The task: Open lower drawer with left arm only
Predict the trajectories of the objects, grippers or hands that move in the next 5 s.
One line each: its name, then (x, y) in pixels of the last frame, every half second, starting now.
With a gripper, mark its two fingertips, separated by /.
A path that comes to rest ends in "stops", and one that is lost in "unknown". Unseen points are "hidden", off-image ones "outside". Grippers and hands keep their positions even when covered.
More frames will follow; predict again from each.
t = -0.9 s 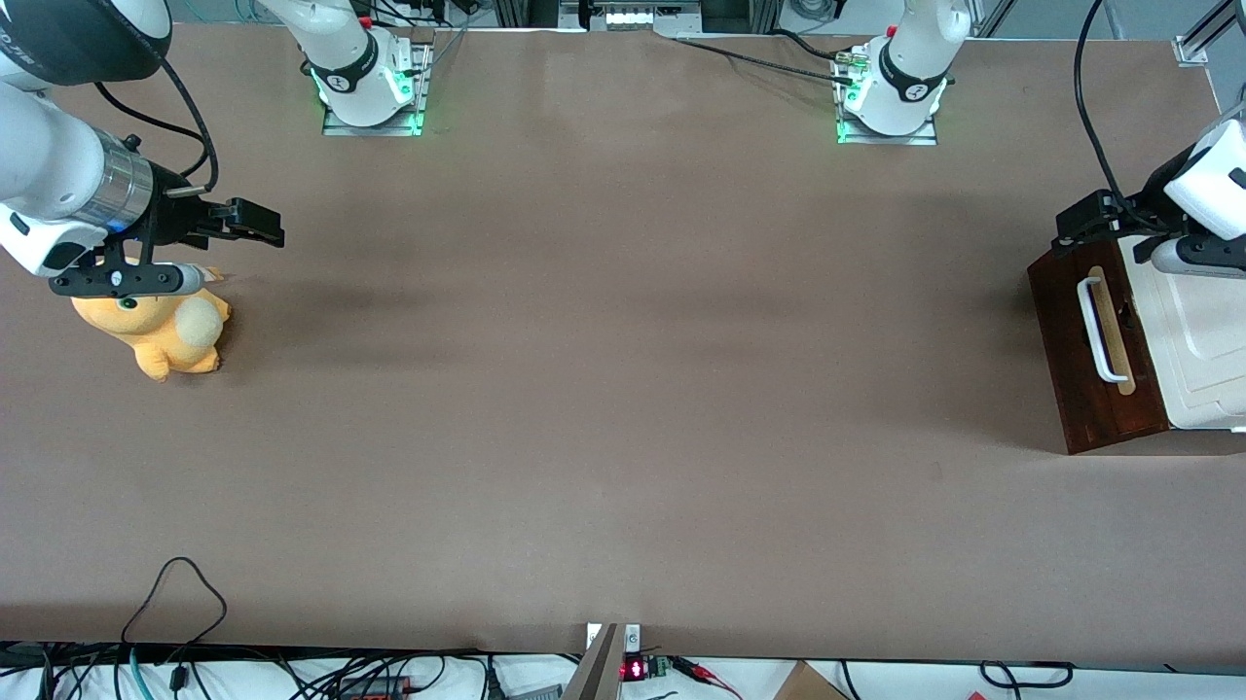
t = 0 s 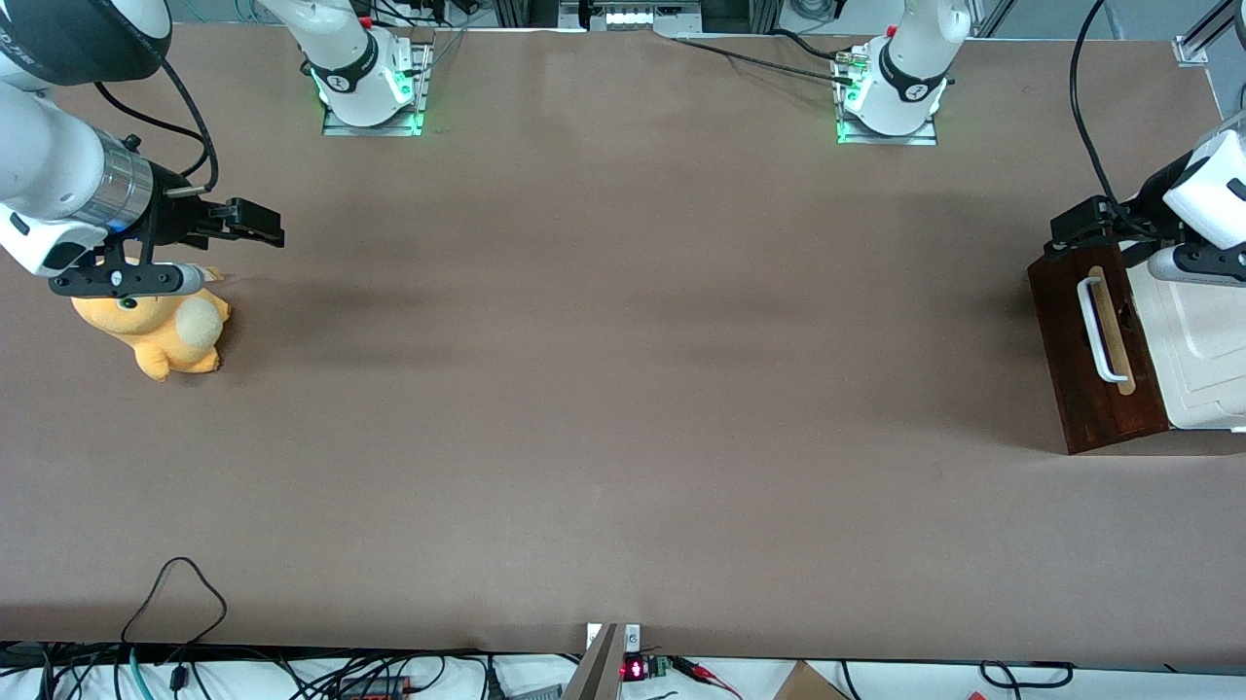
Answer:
gripper: (1048, 254)/(1121, 260) (1049, 271)/(1125, 277) (1034, 306)/(1113, 306) (1013, 311)/(1083, 305) (1039, 322)/(1102, 314) (1072, 331)/(1132, 329) (1051, 334)/(1104, 336) (1064, 328)/(1115, 329) (1069, 325)/(1118, 323) (1081, 324)/(1123, 321) (1086, 324)/(1126, 321)

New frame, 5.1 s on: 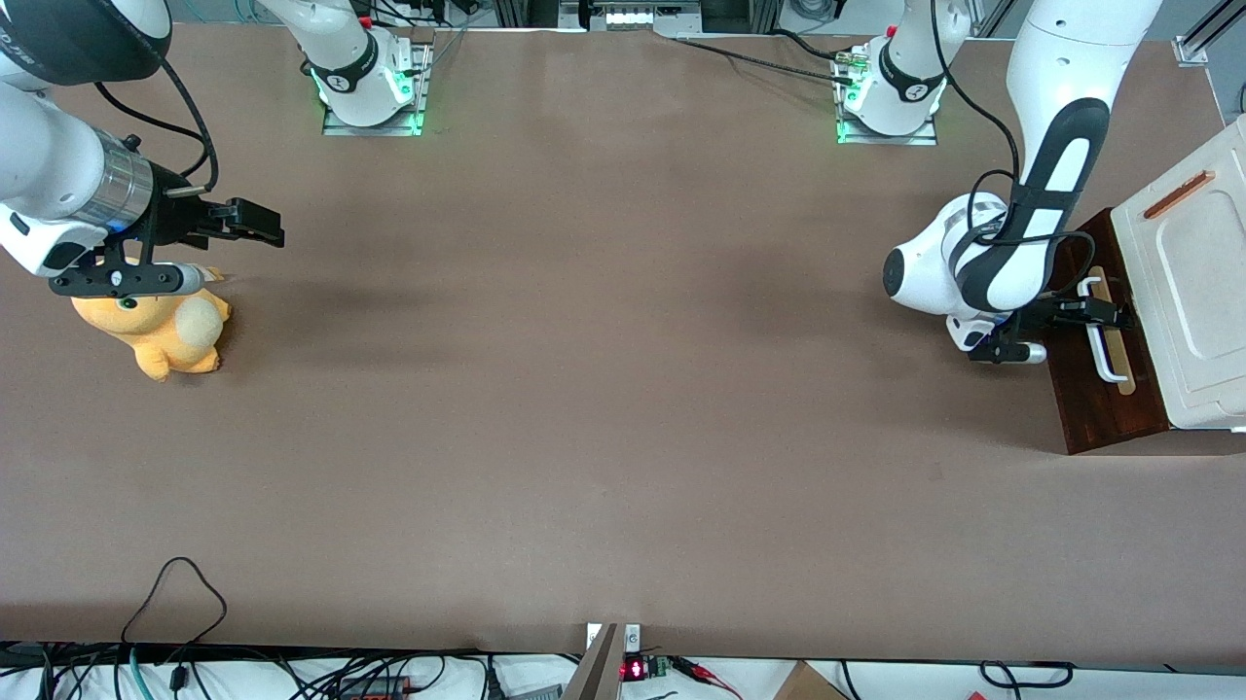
dark wooden lower drawer with white handle: (1149, 329) (1149, 329) (1149, 329) (1149, 329) (1146, 329) (1142, 329) (1130, 331) (1114, 332) (1102, 333) (1094, 334) (1091, 334)
gripper: (1087, 324)/(1125, 321) (1093, 324)/(1119, 322) (1099, 324)/(1113, 323) (1099, 325)/(1111, 324) (1097, 327)/(1109, 325) (1090, 327)/(1102, 326) (1075, 329)/(1088, 328) (1058, 331)/(1070, 330) (1041, 333)/(1053, 332) (1034, 334)/(1046, 333) (989, 359)/(1015, 359)

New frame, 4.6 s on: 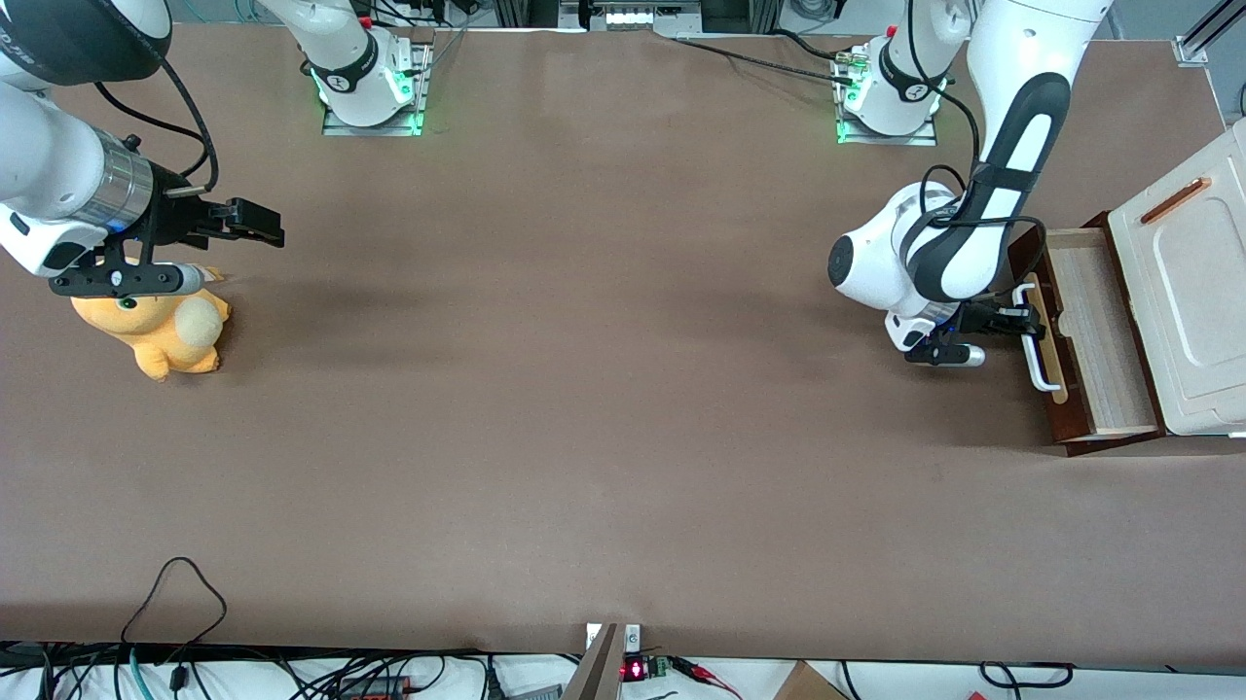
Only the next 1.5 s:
gripper: (1031, 334)/(1044, 334) (978, 360)/(1015, 361) (967, 325)/(1038, 318) (1012, 290)/(1093, 296)

